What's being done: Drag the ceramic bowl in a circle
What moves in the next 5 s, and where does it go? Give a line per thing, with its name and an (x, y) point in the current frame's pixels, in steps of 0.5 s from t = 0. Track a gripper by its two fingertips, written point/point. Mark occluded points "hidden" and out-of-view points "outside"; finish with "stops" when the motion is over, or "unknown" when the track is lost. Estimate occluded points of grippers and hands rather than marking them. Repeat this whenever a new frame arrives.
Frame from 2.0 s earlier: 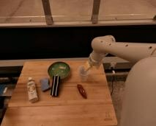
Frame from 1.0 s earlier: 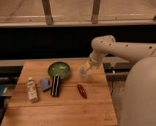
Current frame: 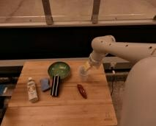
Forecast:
robot's right gripper: (84, 71)/(95, 68) (81, 68)/(92, 64) (69, 63)/(79, 57) (60, 61)/(70, 56) (62, 65)/(72, 59) (63, 69)/(73, 64) (63, 71)/(72, 66) (62, 71)/(70, 66) (62, 71)/(71, 66) (63, 72)/(71, 68) (63, 73)/(71, 69)

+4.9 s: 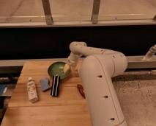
green ceramic bowl: (59, 71) (54, 73) (59, 75) (64, 77) (61, 74) (57, 74) (54, 81) (62, 82) (69, 79) (62, 74) (53, 75)
black striped case: (56, 86) (53, 88) (57, 97) (61, 105) (61, 107) stops
blue sponge: (45, 85) (44, 85) (43, 86) (43, 88) (43, 88) (42, 90) (38, 93) stops
white labelled bottle: (32, 90) (32, 90) (32, 90) (32, 90) (32, 90) (31, 91) (29, 92) stops
clear plastic cup: (84, 73) hidden hidden (84, 73) hidden hidden hidden hidden (88, 72) hidden hidden
robot's right gripper: (64, 73)/(72, 69) (62, 74)/(65, 72) (65, 73)/(66, 73) (71, 71)/(72, 71) (69, 66)/(70, 65) (60, 65)/(60, 64) (57, 72)/(58, 71) (69, 76)/(70, 76) (76, 71)/(76, 71) (69, 66)/(69, 66) (59, 66)/(60, 66)

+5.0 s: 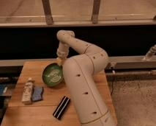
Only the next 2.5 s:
green ceramic bowl: (53, 75) (54, 84) (57, 87) (64, 80) (58, 77) (54, 82)
robot's right gripper: (59, 66)/(60, 66) (55, 75)/(56, 75) (65, 79)/(65, 79) (71, 71)/(71, 71) (63, 67)/(64, 66) (59, 73)/(59, 73)

